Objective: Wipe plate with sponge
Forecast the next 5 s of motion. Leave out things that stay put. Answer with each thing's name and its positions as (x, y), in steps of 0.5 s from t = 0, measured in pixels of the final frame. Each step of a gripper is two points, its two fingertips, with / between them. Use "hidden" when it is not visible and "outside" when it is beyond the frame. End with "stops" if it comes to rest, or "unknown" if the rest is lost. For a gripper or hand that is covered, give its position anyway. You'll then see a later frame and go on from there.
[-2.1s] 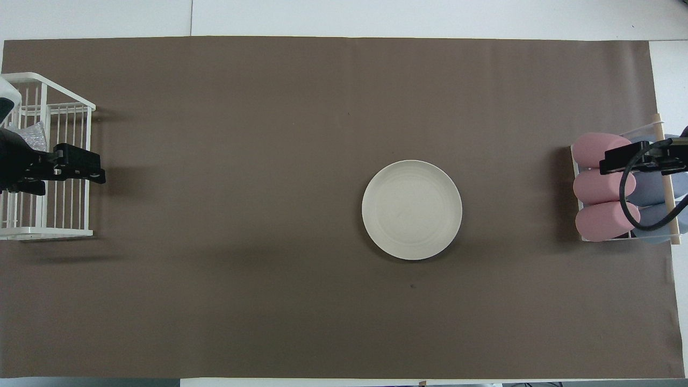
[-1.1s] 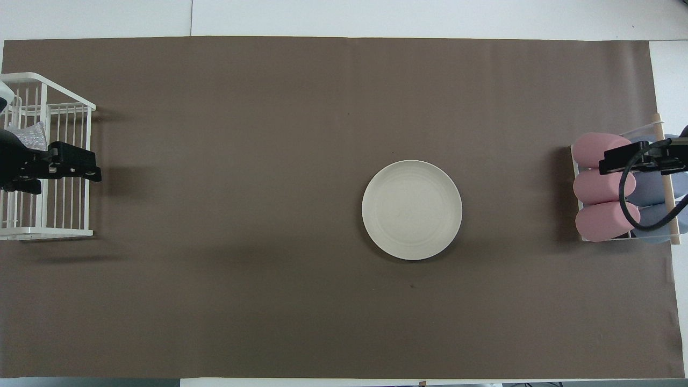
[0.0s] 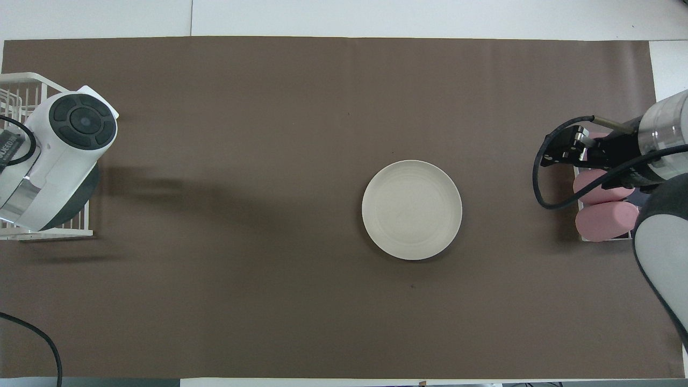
silver mesh sponge: hidden hidden hidden (63, 152) (158, 165) (245, 202) (304, 226) (299, 224) (292, 225) stops
robot's left gripper: (59, 146)/outside (42, 145)/(9, 145) (28, 139)/(25, 139) (61, 139)/(58, 140) (152, 151)/(150, 152) (239, 193)/(238, 194) (297, 217)/(297, 218) (293, 217)/(293, 218) (285, 217)/(284, 217) stops
robot's right gripper: (570, 186)/(518, 156) (517, 198)/(474, 157) (439, 190)/(407, 142) (398, 215)/(370, 164) (383, 229)/(358, 177) (345, 247)/(325, 194) (332, 239)/(317, 187) (322, 262)/(309, 210) (319, 252)/(308, 201) (320, 252)/(311, 202) (320, 256)/(312, 208)

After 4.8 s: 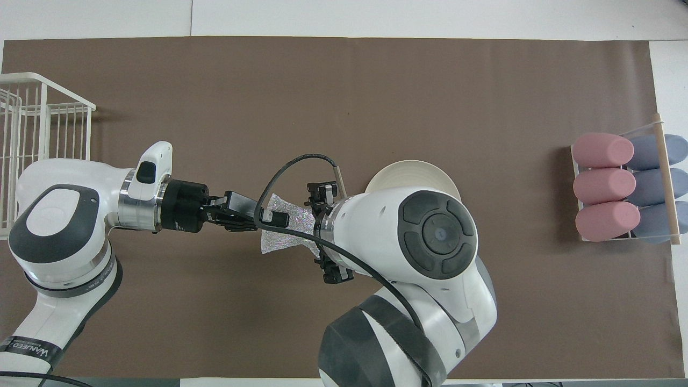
silver mesh sponge: (292, 227) (290, 227) (290, 227) (289, 227) (288, 228) (303, 232) (324, 233) (357, 225) (388, 220) (409, 217) (413, 217)
robot's left gripper: (285, 219)/(285, 220) (282, 219)/(282, 220) (282, 220)/(282, 220) (282, 220)/(282, 220) (283, 223)/(283, 224) (281, 218)/(278, 227) (273, 214)/(269, 229) (239, 220)/(230, 231) (203, 231)/(183, 236) (178, 232)/(153, 234) (179, 227)/(152, 234)
robot's right gripper: (321, 257)/(312, 206) (317, 249)/(310, 206) (317, 250)/(309, 203) (308, 252)/(302, 211) (303, 233)/(302, 226) (306, 233)/(305, 228) (352, 222)/(351, 218) (389, 207)/(387, 203) (396, 218)/(394, 214) (425, 210)/(423, 207) (425, 210)/(422, 207)

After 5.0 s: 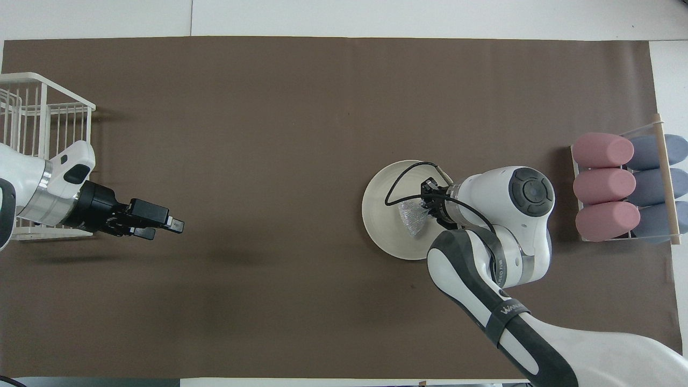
silver mesh sponge: (416, 216) (387, 226) (421, 214) (412, 216) (394, 226) (398, 225) (406, 222) (382, 233) (353, 223) (337, 217) hidden
robot's left gripper: (179, 227)/(152, 234) (181, 226)/(152, 232) (184, 231)/(153, 234) (183, 229)/(152, 234) (184, 228)/(152, 234) (184, 224)/(152, 229) (187, 221)/(157, 227) (187, 221)/(157, 227) (193, 216)/(164, 224) (217, 216)/(210, 227) (239, 203)/(242, 219)
robot's right gripper: (427, 209)/(425, 206) (397, 222)/(395, 219) (433, 204)/(430, 201) (424, 208)/(422, 205) (391, 227)/(389, 224) (414, 213)/(412, 210) (424, 209)/(422, 205) (391, 226)/(390, 222) (364, 216)/(363, 212) (321, 220)/(320, 215) (312, 222)/(311, 217)

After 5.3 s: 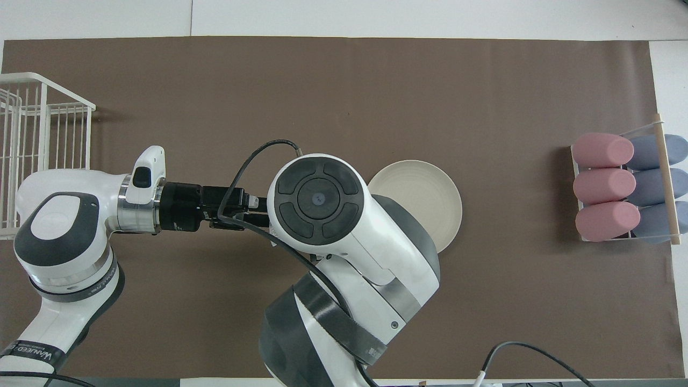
silver mesh sponge: hidden hidden hidden (298, 218) (271, 211) (234, 218) hidden hidden (39, 161) hidden hidden
robot's left gripper: (271, 204)/(269, 219) (288, 207)/(285, 216) (291, 210)/(290, 211) (287, 208)/(287, 209) (262, 201)/(261, 202) (240, 206)/(238, 206) (164, 210)/(161, 210) (87, 191)/(83, 191) (46, 149)/(43, 148) (28, 137)/(25, 137) (33, 136)/(28, 135)
robot's right gripper: (313, 221)/(312, 216) (314, 220)/(313, 215) (314, 219)/(313, 214) (336, 227)/(323, 190) (448, 208)/(404, 176) (563, 186)/(507, 174) (602, 182)/(543, 180) (636, 184)/(577, 181) (662, 181)/(603, 182) (655, 181)/(596, 182) (654, 181)/(595, 182)

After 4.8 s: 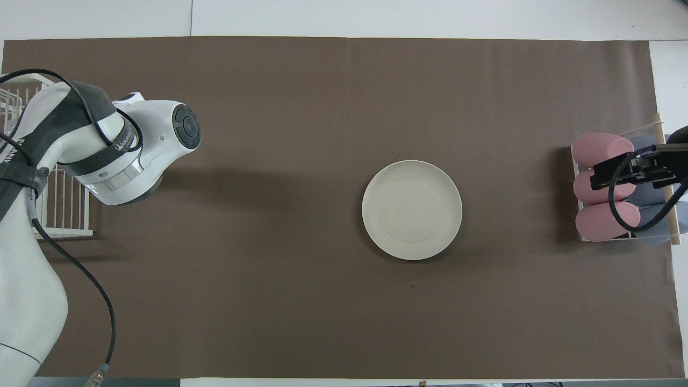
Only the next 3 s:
robot's left gripper: (34, 136)/(30, 135) (40, 136)/(22, 132) (68, 137)/(14, 129) (80, 128)/(17, 130) (89, 150)/(28, 162) (101, 171)/(43, 183) (103, 175)/(46, 187)
robot's right gripper: (655, 181)/(596, 182) (651, 181)/(592, 182) (651, 181)/(592, 182) (645, 181)/(586, 183) (635, 182)/(576, 183) (635, 182)/(576, 183) (641, 181)/(582, 182)

